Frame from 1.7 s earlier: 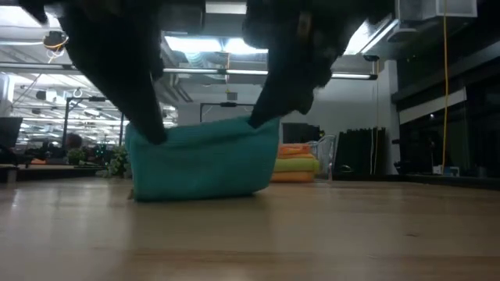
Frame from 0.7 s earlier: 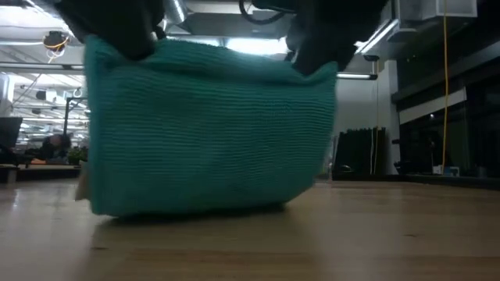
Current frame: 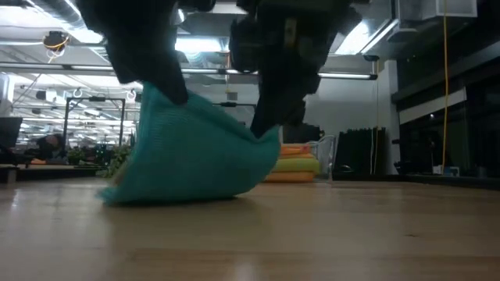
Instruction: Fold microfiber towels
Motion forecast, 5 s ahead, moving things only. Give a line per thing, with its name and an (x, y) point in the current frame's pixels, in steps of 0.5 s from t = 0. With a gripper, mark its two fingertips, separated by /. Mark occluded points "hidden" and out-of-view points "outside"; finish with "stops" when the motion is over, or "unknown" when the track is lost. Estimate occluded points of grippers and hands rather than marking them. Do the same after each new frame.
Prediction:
teal microfiber towel: (195, 153) (263, 144) (311, 140) (331, 143) (351, 146) (359, 160) (344, 173) (406, 133) hidden hidden hidden
robot's left gripper: (178, 100)/(178, 100) (209, 77)/(209, 77) (261, 19)/(261, 19) (241, 50)/(241, 50) (305, 29)/(305, 29) (287, 88)/(287, 88) (278, 131)/(278, 131) outside outside outside outside
robot's right gripper: (256, 134)/(256, 135) (304, 149)/(304, 150) (428, 105)/(427, 106) (382, 111)/(381, 112) outside (456, 105)/(455, 107) (414, 134)/(413, 135) outside outside outside outside

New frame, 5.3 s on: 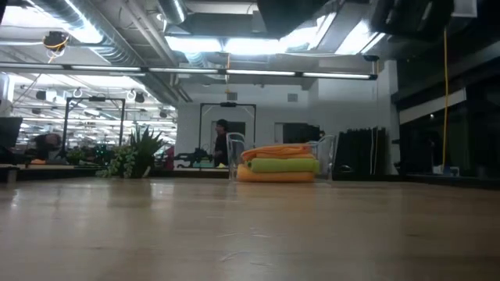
teal microfiber towel: hidden (491, 183) (434, 193) (406, 198) (406, 198) (406, 198) (406, 198) (406, 198) (406, 198) (407, 198) (402, 196)
robot's left gripper: outside outside outside outside outside (205, 25)/(205, 25) (231, 44)/(231, 44) (232, 46)/(232, 46) stops
robot's right gripper: outside outside (394, 123)/(393, 124) (354, 139)/(348, 148) (287, 103)/(286, 118) (475, 45)/(450, 70) (475, 78)/(436, 95) (372, 111)/(353, 120) (364, 142)/(326, 157) (373, 160)/(328, 184) (354, 169)/(343, 175)

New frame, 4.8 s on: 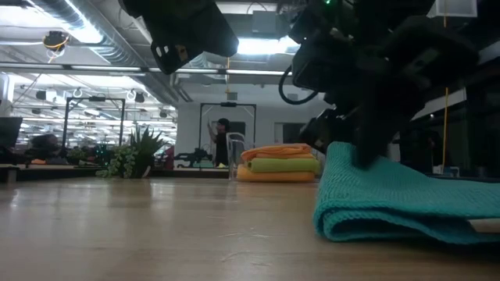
teal microfiber towel: (408, 197) (393, 194) (355, 169) (311, 138) (273, 112) (261, 104) (250, 97) (218, 114) (186, 131) (172, 142) (169, 149)
robot's left gripper: (234, 49)/(234, 49) (235, 49)/(235, 49) (253, 62)/(254, 59) (255, 82)/(265, 61) (223, 114)/(231, 99) (220, 112)/(224, 104) (205, 69)/(205, 69) (161, 85)/(161, 85) (148, 79)/(148, 79) (97, 134)/(97, 134) (82, 164)/(82, 164)
robot's right gripper: (364, 164)/(336, 180) (348, 170)/(347, 171) (290, 98)/(290, 99) (281, 74)/(281, 75) (267, 38)/(267, 39) (266, 35)/(266, 36) (270, 44)/(269, 45) (237, 48)/(237, 48) (209, 61)/(209, 61) (211, 89)/(211, 89) (221, 110)/(220, 111)

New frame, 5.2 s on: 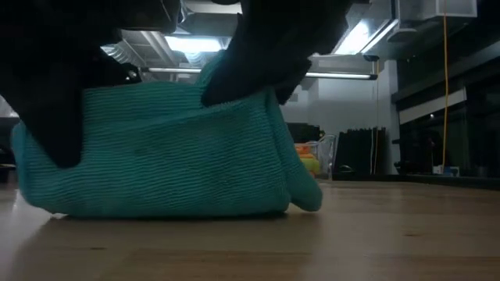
teal microfiber towel: (168, 151) (182, 165) (199, 184) (204, 185) (209, 187) (213, 187) (220, 186) (226, 187) stops
robot's left gripper: (65, 166)/(65, 166) (57, 109)/(57, 109) (111, 153)/(111, 153) (149, 183)/(146, 181) (159, 188)/(143, 180) (166, 187)/(152, 181) (169, 186)/(155, 180) (178, 181)/(166, 176) (188, 121)/(182, 115) (126, 110)/(114, 109) (124, 44)/(118, 42)
robot's right gripper: (222, 104)/(222, 105) (247, 52)/(247, 54) (260, 165)/(260, 166) (274, 200)/(273, 210) (263, 187)/(263, 203) (264, 187)/(263, 204) (264, 148)/(267, 188) (255, 156)/(262, 183) (267, 99)/(271, 117) (257, 108)/(248, 125) (209, 61)/(202, 69)

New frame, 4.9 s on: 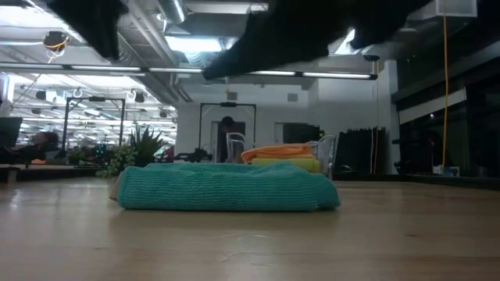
teal microfiber towel: (227, 188) (227, 188) (227, 188) (224, 187) (219, 185) (215, 183) (233, 180) (262, 133) (276, 113) (278, 130) (279, 141)
robot's left gripper: (115, 63)/(106, 61) (148, 53)/(142, 46) (143, 77)/(139, 72) (145, 81)/(142, 77) stops
robot's right gripper: (215, 77)/(207, 81) (208, 61)/(204, 74) (208, 132)/(209, 125) (236, 203)/(233, 171) (232, 232)/(227, 209) (229, 228)/(228, 212) (229, 218)/(229, 217) (265, 143)/(265, 142) (266, 92)/(266, 91) (273, 133)/(273, 132) (273, 143)/(274, 141)

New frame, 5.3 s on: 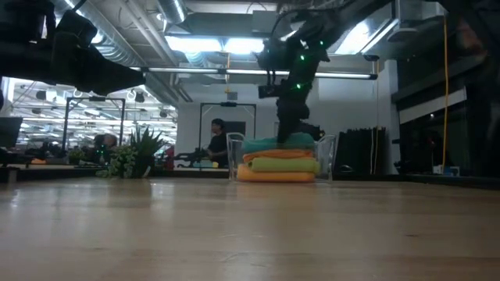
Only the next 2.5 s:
robot's right gripper: (279, 146)/(279, 142) (254, 92)/(263, 94) (223, 57)/(234, 63) (244, 9)/(253, 18) outside/(321, 1) (370, 52)/(360, 70)

